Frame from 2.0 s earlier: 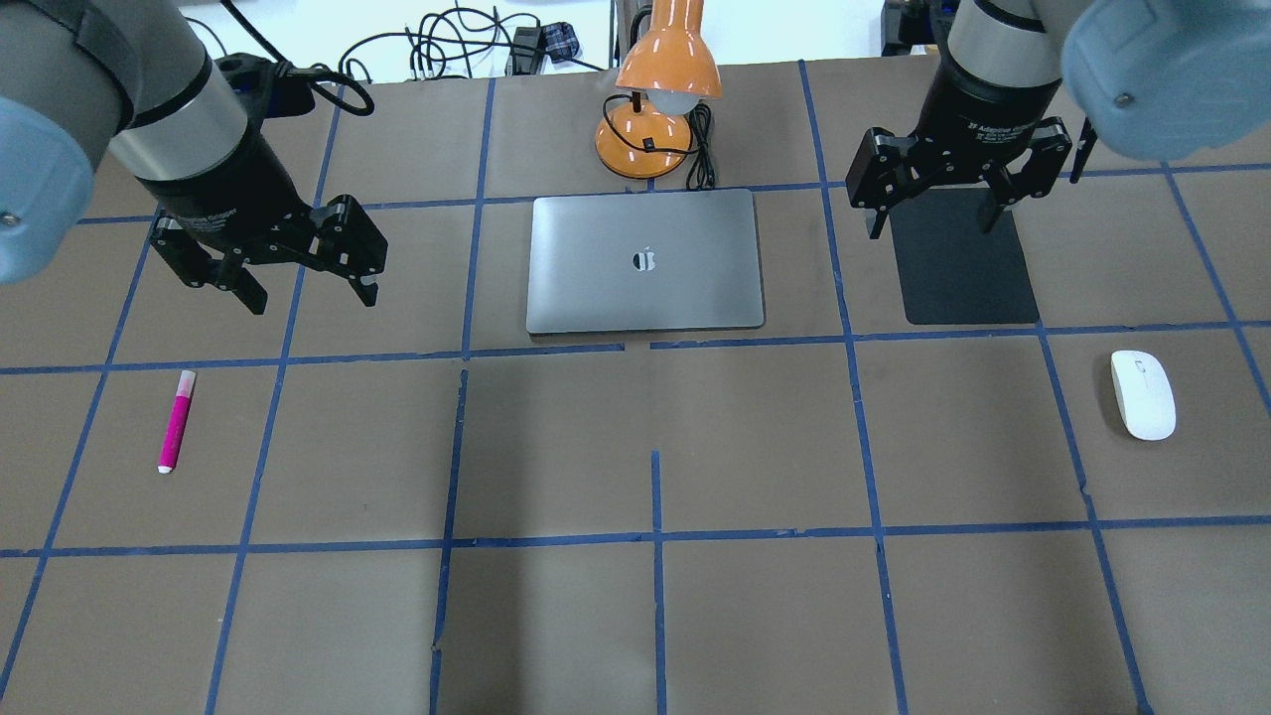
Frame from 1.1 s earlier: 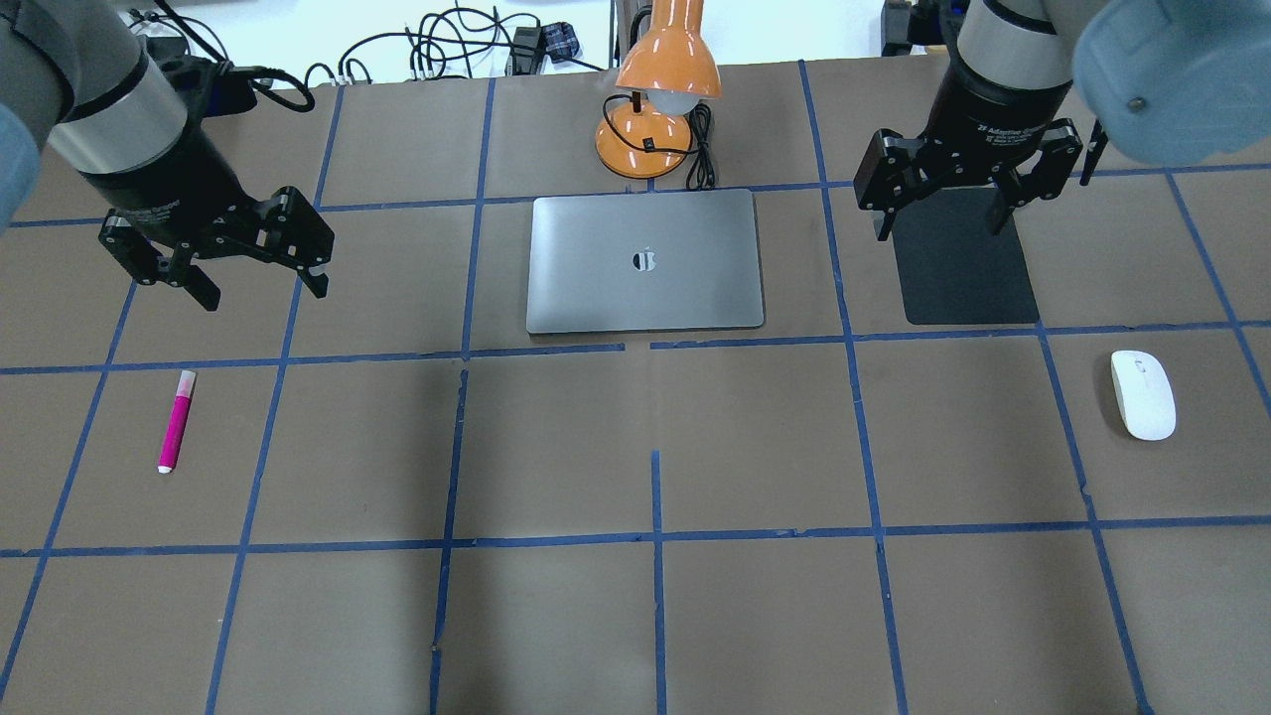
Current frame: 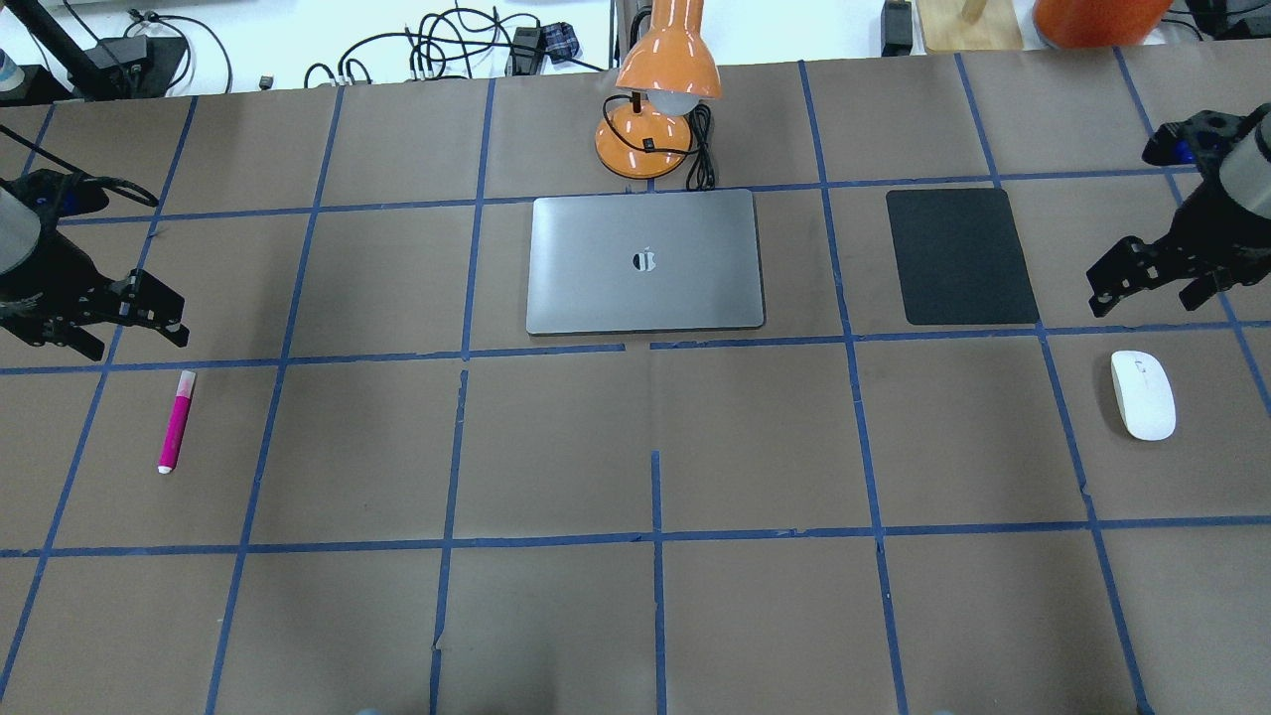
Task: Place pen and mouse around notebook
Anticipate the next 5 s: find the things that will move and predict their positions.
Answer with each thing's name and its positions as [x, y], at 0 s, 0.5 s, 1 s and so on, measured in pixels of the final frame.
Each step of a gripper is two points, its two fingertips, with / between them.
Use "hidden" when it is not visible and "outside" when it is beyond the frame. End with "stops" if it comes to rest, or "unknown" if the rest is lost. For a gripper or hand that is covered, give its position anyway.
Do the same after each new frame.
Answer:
pink pen with white cap: [175, 421] [175, 421] [175, 421] [175, 421] [175, 421] [177, 404] [180, 387] [242, 356] [389, 338] [533, 360] [609, 385]
white computer mouse: [1142, 393] [1142, 393] [1143, 394] [1146, 396] [1148, 397] [1116, 340] [1083, 282] [1010, 249] [968, 252] stops
robot's left gripper: [103, 359]/[180, 347] [106, 381]/[178, 374] [128, 396]/[196, 388] [143, 400]/[205, 392] [164, 405]/[202, 400] [179, 407]/[191, 405] [165, 386]/[178, 383] [228, 342]/[240, 336] [372, 328]/[383, 320] [512, 356]/[519, 345] [588, 385]/[593, 373]
robot's right gripper: [1106, 321]/[1189, 315] [1118, 364]/[1194, 355] [1112, 382]/[1185, 373] [1113, 395]/[1186, 386] [1114, 394]/[1177, 386] [1133, 370]/[1182, 364] [1088, 284]/[1138, 277] [972, 242]/[1019, 236] [941, 249]/[985, 245] [929, 253]/[992, 247] [939, 207]/[1010, 200]

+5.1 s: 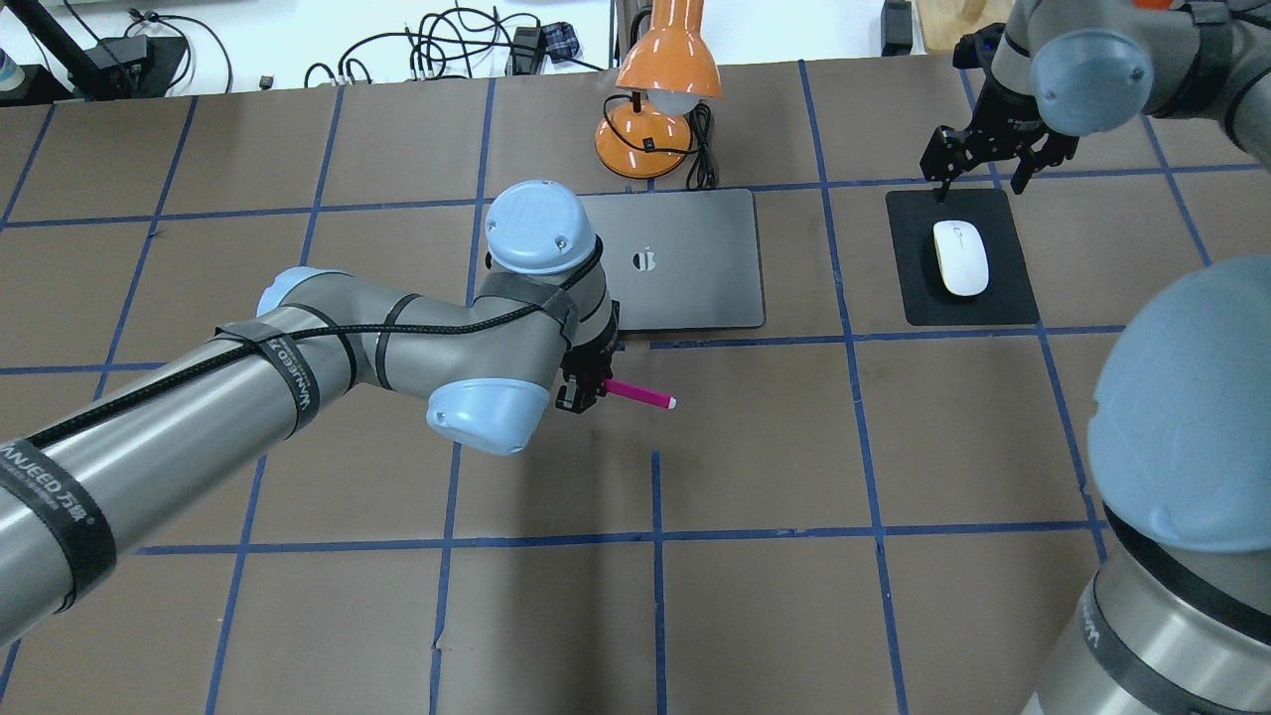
pink pen with white cap: [622, 389] [642, 408] [655, 407] stops
robot's left gripper: [597, 390]/[601, 379] [623, 415]/[625, 403] [632, 410]/[635, 399] [635, 405]/[638, 393] [626, 413]/[640, 373] [569, 370]/[621, 320] [467, 287]/[543, 257] [386, 258]/[474, 242] [310, 271]/[404, 267] [289, 273]/[385, 267] [278, 276]/[376, 269]
robot's right gripper: [940, 198]/[1012, 190] [913, 178]/[995, 166] [893, 174]/[993, 162] [853, 204]/[954, 188] [866, 199]/[969, 185] [868, 186]/[973, 175] [872, 182]/[978, 173] [869, 181]/[975, 175] [878, 178]/[984, 173] [901, 173]/[1008, 171] [902, 173]/[1009, 172]

